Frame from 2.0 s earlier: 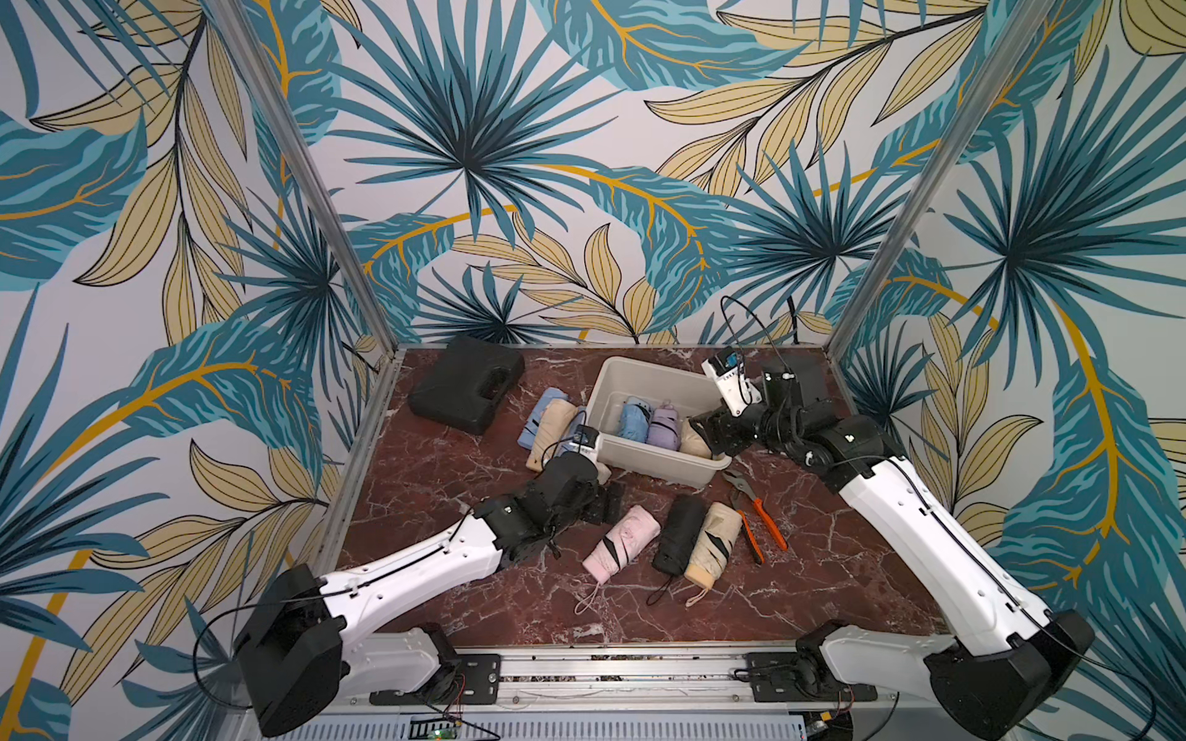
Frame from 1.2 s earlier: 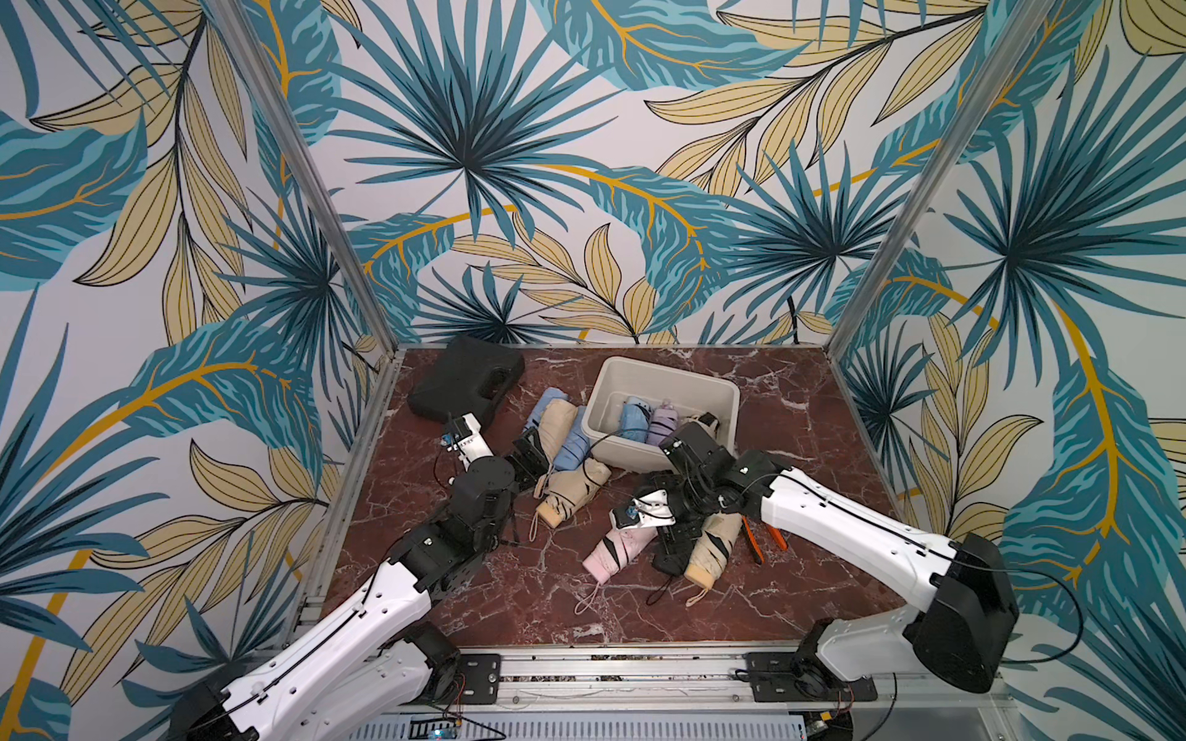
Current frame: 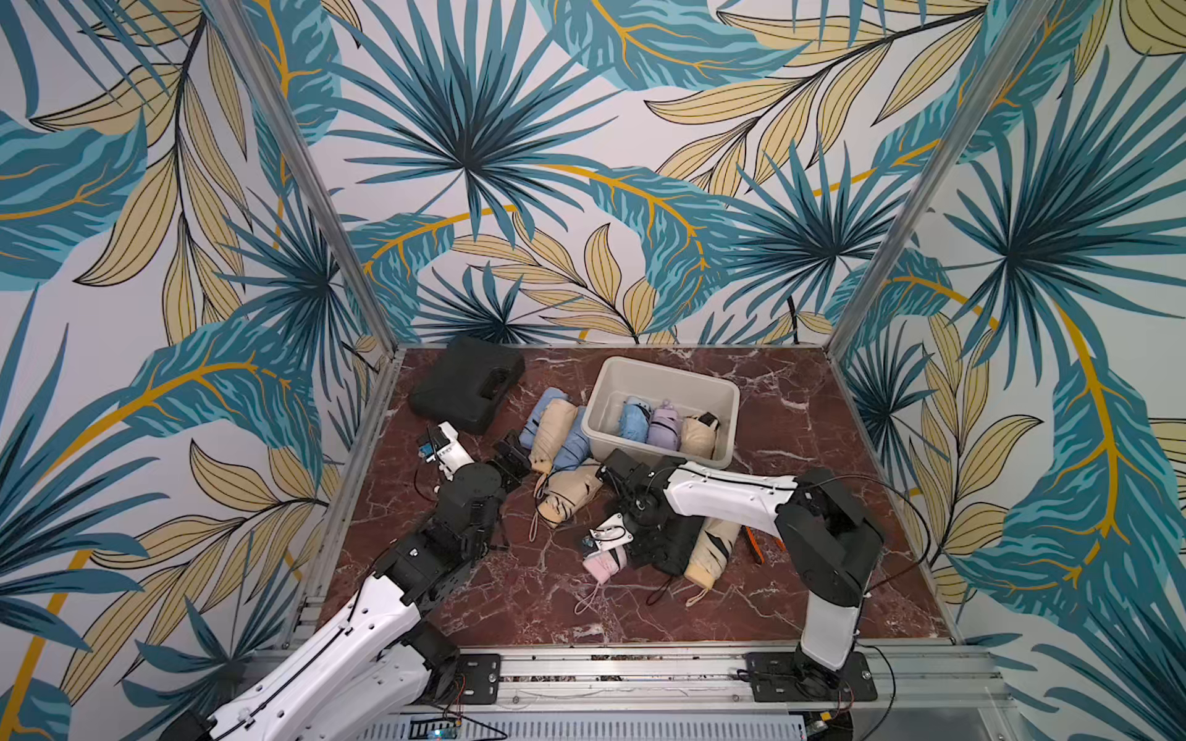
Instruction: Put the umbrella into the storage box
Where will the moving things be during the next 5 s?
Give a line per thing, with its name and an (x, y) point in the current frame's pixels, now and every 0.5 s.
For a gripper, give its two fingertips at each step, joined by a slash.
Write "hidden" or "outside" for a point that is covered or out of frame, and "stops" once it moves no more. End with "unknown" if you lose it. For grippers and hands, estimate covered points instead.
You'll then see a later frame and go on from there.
pink folded umbrella: (621, 543) (619, 539) (621, 535) (626, 488) (629, 417) (626, 391) (622, 400) (618, 409) stops
robot's left gripper: (477, 457)/(513, 432) (477, 457)/(512, 432) (468, 459)/(504, 434) (455, 466)/(490, 438) (463, 471)/(498, 443) (482, 476)/(516, 449) (495, 475)/(527, 448) (495, 473)/(529, 448) (487, 464)/(530, 449) (542, 443)/(583, 460) (559, 461)/(594, 486)
robot's right gripper: (633, 565)/(613, 526) (626, 558)/(614, 532) (623, 551)/(614, 527) (614, 507)/(618, 479) (615, 416)/(634, 397) (611, 384)/(634, 379) (614, 374)/(635, 381) (613, 391)/(631, 400) (604, 386)/(635, 401) (649, 352)/(684, 364) (690, 382)/(731, 391)

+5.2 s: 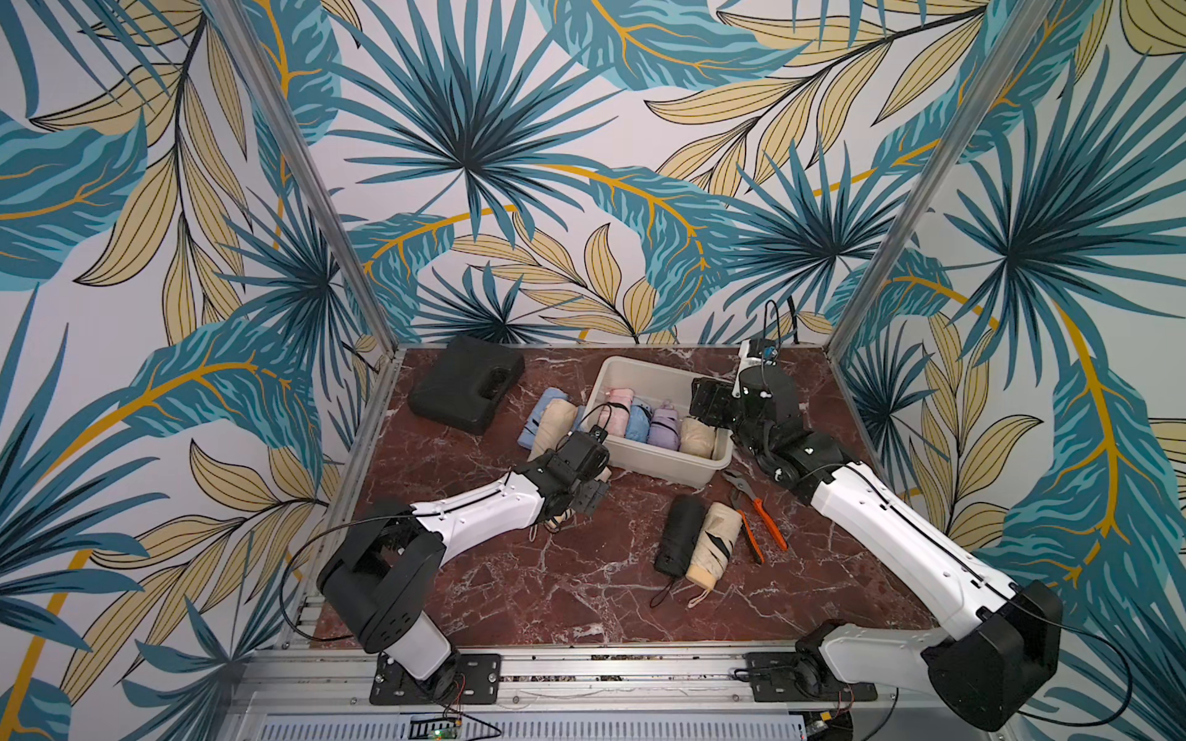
beige umbrella with black trim: (574, 491) (578, 495) (600, 521) (599, 522) (598, 523) (595, 525) (588, 520) (585, 518) (588, 522) (592, 526) (599, 510)
robot's left gripper: (557, 466)/(593, 490) (565, 492)/(595, 511) (579, 532)/(608, 552) (506, 479)/(550, 472) (464, 498)/(502, 474) (457, 508)/(493, 480) (454, 509)/(491, 480) (454, 509)/(490, 480) (453, 510)/(490, 481) (451, 510)/(486, 480) (447, 509)/(481, 477)
robot's right gripper: (696, 382)/(737, 391) (696, 390)/(738, 398) (666, 394)/(707, 380) (651, 474)/(660, 427) (630, 529)/(617, 484) (594, 540)/(578, 497) (590, 540)/(575, 496) (589, 544)/(572, 503) (582, 542)/(569, 509) (583, 540)/(575, 520) (590, 534)/(589, 515)

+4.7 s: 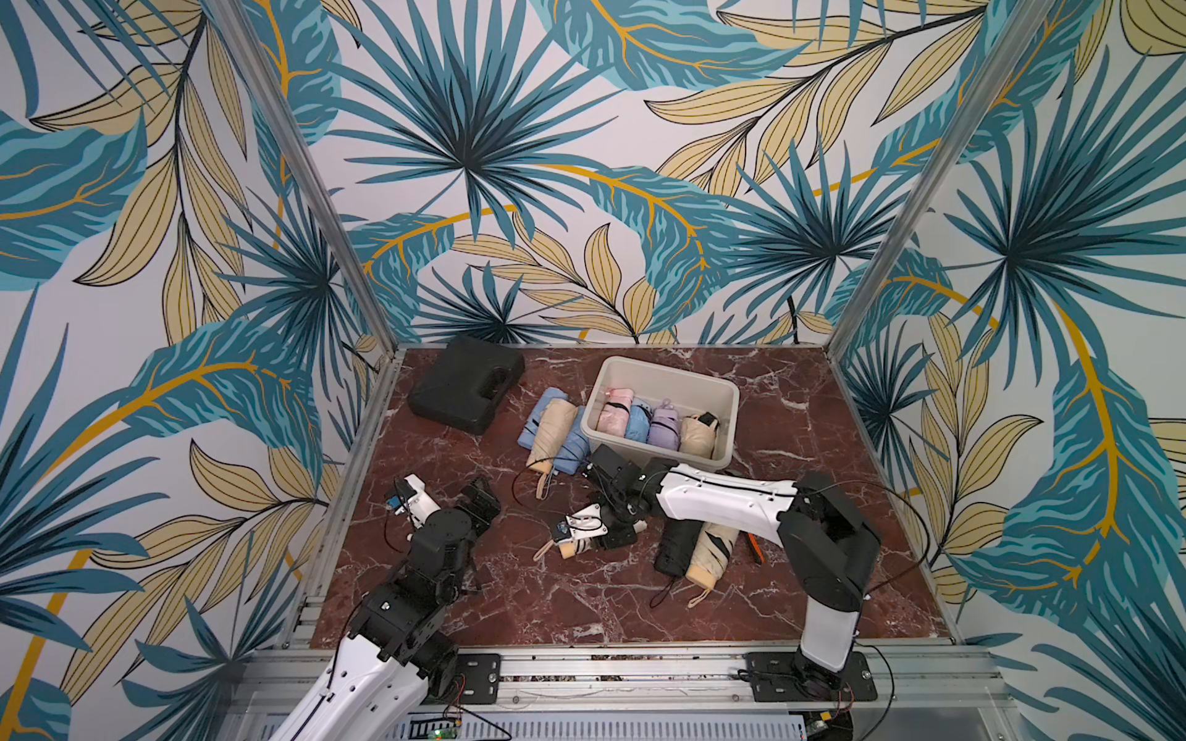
beige umbrella with black trim: (593, 528) (602, 498) (691, 413) (663, 395) (657, 412) stops
robot's left gripper: (449, 509)/(483, 477) (447, 506)/(480, 474) (456, 480)/(493, 451) (469, 470)/(509, 444) (469, 463)/(508, 436) (468, 463)/(506, 436) (481, 441)/(525, 424) (511, 415)/(555, 414) (533, 416)/(572, 422) (537, 421)/(570, 428) (541, 423)/(566, 430)
robot's right gripper: (593, 545)/(588, 526) (592, 513)/(594, 494) (677, 405)/(694, 401) (661, 374)/(676, 380) (656, 393)/(669, 400) (645, 402)/(672, 417) (678, 370)/(714, 386) (741, 376)/(788, 395) (755, 389)/(804, 409) stops

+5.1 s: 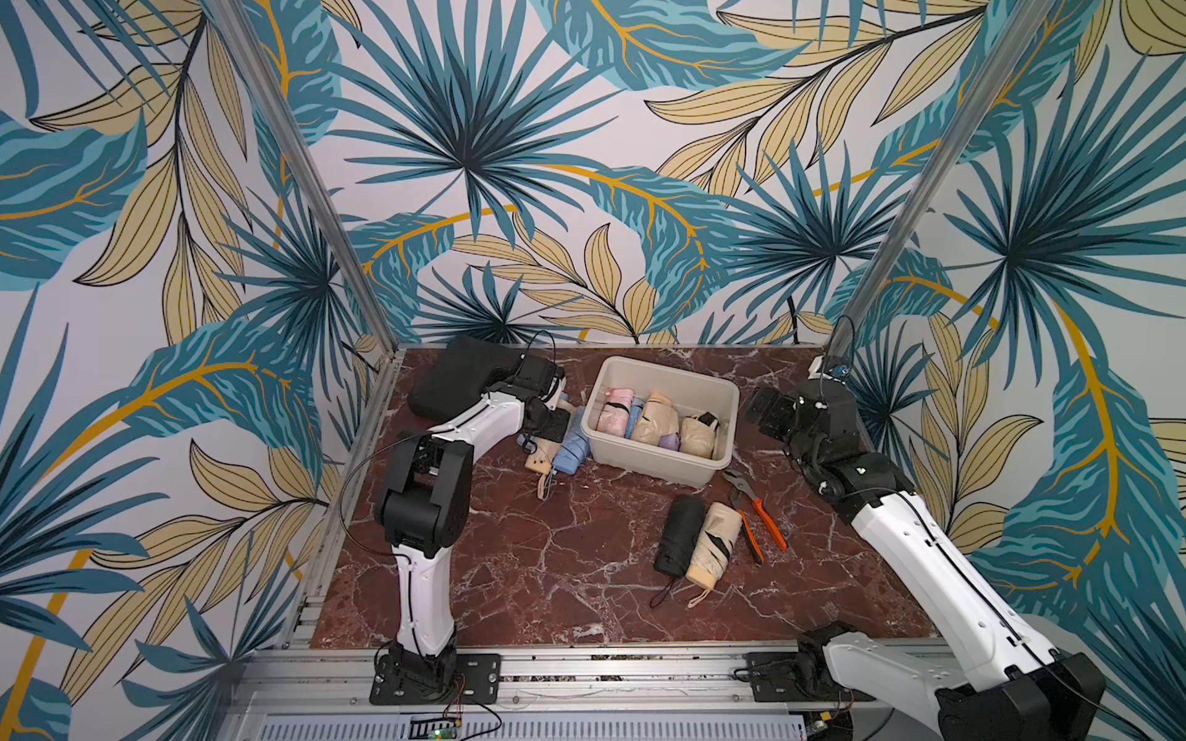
plain beige folded umbrella: (550, 433) (541, 461) (562, 504) (586, 541) (586, 541) (586, 541) (586, 541) (586, 541) (586, 540) (586, 539) (616, 483)
robot's left gripper: (541, 424)/(564, 430) (536, 447)/(550, 450) (569, 495)/(581, 501) (579, 524)/(599, 539) (556, 473)/(594, 484) (458, 468)/(493, 447) (432, 488)/(464, 458) (424, 495)/(455, 463) (429, 492)/(456, 464) (439, 486)/(463, 461) (445, 480)/(471, 456)
robot's right gripper: (758, 390)/(806, 411) (755, 390)/(803, 411) (753, 390)/(799, 412) (751, 400)/(798, 419) (720, 405)/(767, 406) (633, 483)/(646, 438) (600, 553)/(581, 506) (596, 567)/(571, 526) (589, 561)/(573, 534) (589, 560)/(580, 541) (607, 497)/(611, 476)

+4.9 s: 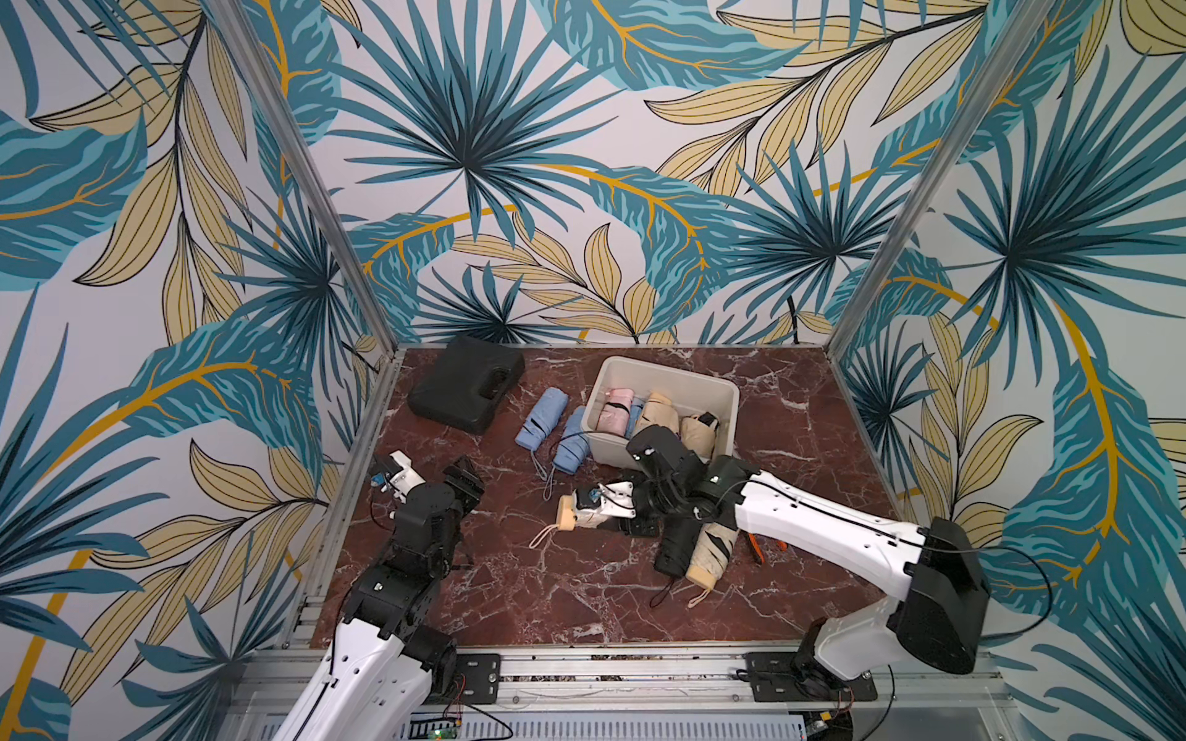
plain beige folded umbrella: (604, 509) (647, 409) (671, 398) (679, 417) stops
robot's left gripper: (441, 482)/(466, 458) (460, 467)/(488, 447) (482, 447)/(513, 431) (497, 448)/(531, 436) (512, 458)/(547, 448) (508, 425)/(549, 422) (517, 404)/(557, 414) (523, 411)/(560, 425) (528, 420)/(551, 430) (520, 431)/(538, 439) (539, 422)/(555, 437)
robot's right gripper: (600, 526)/(598, 504) (633, 418)/(650, 410) (665, 387)/(684, 390) (676, 404)/(694, 408) (674, 408)/(696, 415) (684, 384)/(719, 395) (701, 391)/(737, 400) (701, 391)/(738, 399) (701, 389)/(737, 398) (705, 384)/(742, 393) (695, 386)/(730, 392)

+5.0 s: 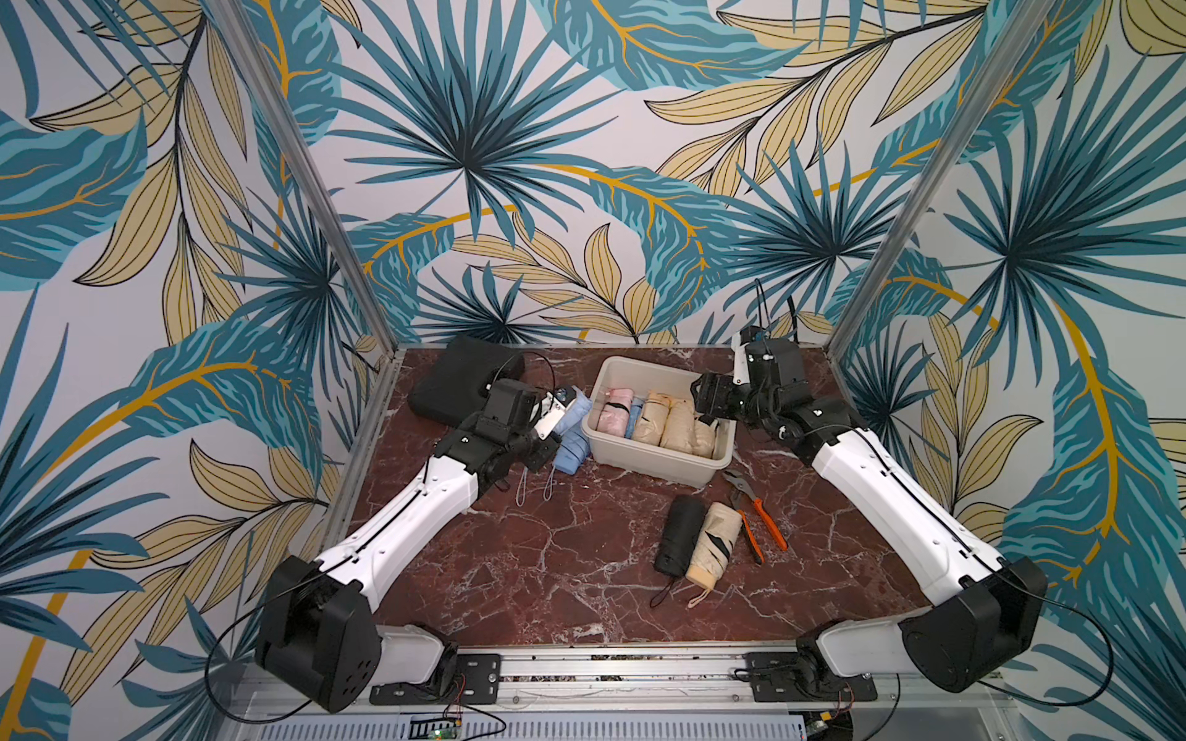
light blue folded umbrella: (554, 426) (617, 461) (625, 459) (630, 456) (633, 444) (664, 424) (691, 418) (703, 424) stops
robot's left gripper: (542, 423)/(558, 439) (601, 448)/(607, 474) (619, 446)/(619, 472) (622, 446)/(620, 476) (608, 423)/(616, 477) (563, 412)/(609, 453) (548, 418)/(603, 431) (534, 424)/(589, 428) (515, 438)/(567, 433) (511, 451)/(559, 447) (523, 453)/(567, 459)
robot's right gripper: (693, 386)/(728, 392) (657, 407)/(687, 407) (629, 476)/(653, 465) (633, 488)/(646, 480) (632, 475)/(642, 471) (662, 434)/(676, 436) (685, 421)/(699, 427) (692, 426)/(707, 431) (683, 419)/(718, 429) (696, 414)/(733, 423) (704, 416)/(741, 426)

